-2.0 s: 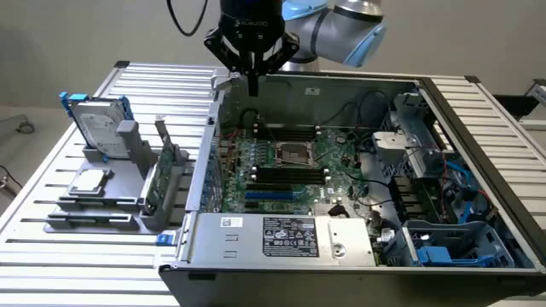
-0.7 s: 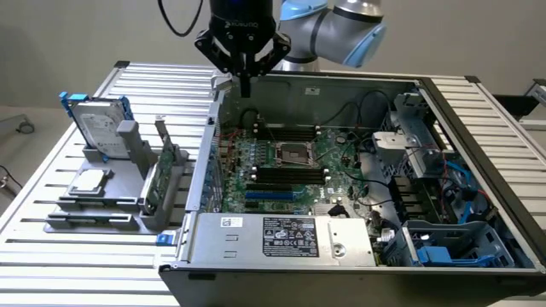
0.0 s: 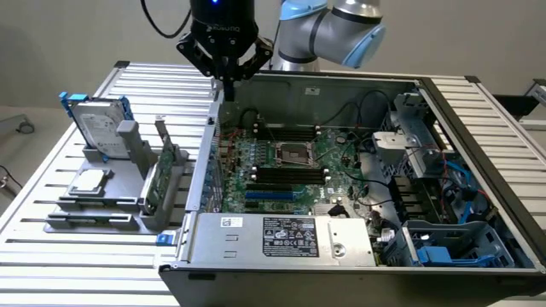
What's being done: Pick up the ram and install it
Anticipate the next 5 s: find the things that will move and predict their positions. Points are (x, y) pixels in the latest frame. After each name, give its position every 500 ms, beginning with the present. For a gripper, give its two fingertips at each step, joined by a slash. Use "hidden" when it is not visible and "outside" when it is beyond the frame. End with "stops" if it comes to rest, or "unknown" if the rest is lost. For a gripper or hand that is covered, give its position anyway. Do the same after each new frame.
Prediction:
gripper: (231, 96)/(231, 96) (220, 100)/(220, 100) (205, 102)/(205, 102) (190, 104)/(190, 104) (175, 106)/(175, 106) (160, 108)/(160, 108) (144, 110)/(144, 110) (128, 111)/(128, 111) (112, 113)/(111, 113) (95, 115)/(95, 115) (81, 118)/(81, 118)

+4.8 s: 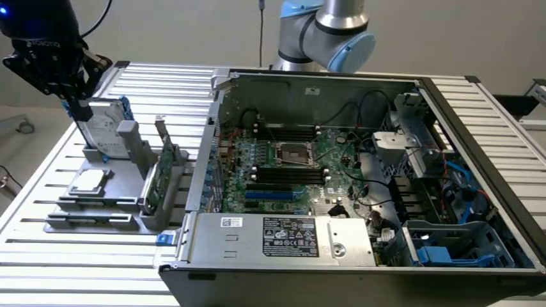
gripper: (86, 117)/(86, 117) (76, 121)/(76, 121) (69, 127)/(69, 127) (63, 133)/(63, 132) (60, 137)/(60, 137) stops

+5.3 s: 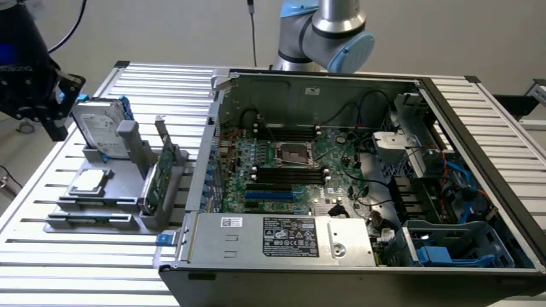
gripper: (61, 136)/(61, 137) (62, 136)/(62, 137) (63, 137)/(63, 137) (64, 137)/(64, 137) (66, 137)/(65, 137) (67, 137)/(66, 137) (68, 137)/(68, 137) (69, 137)/(69, 137) stops

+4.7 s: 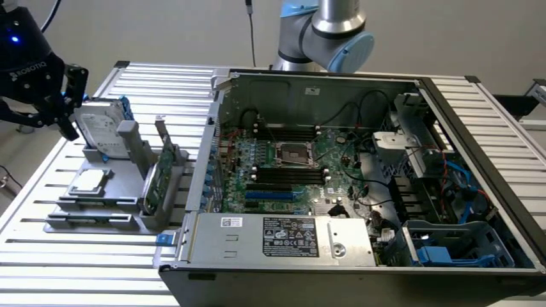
gripper: (72, 136)/(71, 136) (73, 136)/(72, 136) (73, 135)/(73, 136) (73, 136)/(72, 136) (71, 137)/(71, 138) (71, 139)/(70, 139) (70, 140)/(70, 140) (72, 139)/(68, 142) (75, 138)/(66, 150) (74, 146)/(65, 158) (71, 157)/(62, 170)

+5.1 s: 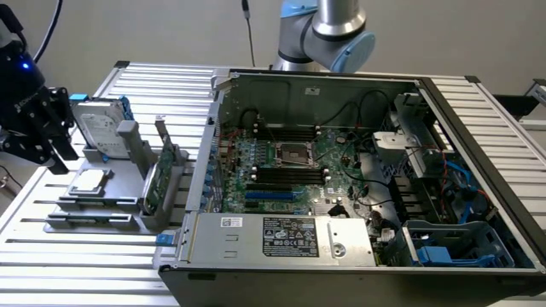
gripper: (71, 159)/(62, 172) (70, 168)/(61, 181) (70, 175)/(61, 188) (70, 179)/(61, 192) (71, 182)/(62, 196) (73, 186)/(64, 199) (75, 189)/(67, 202) (78, 192)/(70, 205) (81, 195)/(73, 209) (84, 199)/(76, 212) (86, 202)/(79, 215)

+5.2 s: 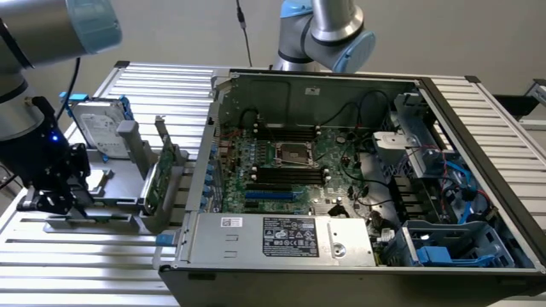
gripper: (87, 203)/(80, 216) (89, 207)/(82, 220) (92, 211)/(85, 224) (94, 213)/(88, 226) (97, 214)/(90, 227) (95, 214)/(88, 227) (95, 215)/(89, 228) (95, 217)/(91, 225) (94, 220)/(93, 222) (93, 219)/(92, 221) (89, 215)/(88, 217)

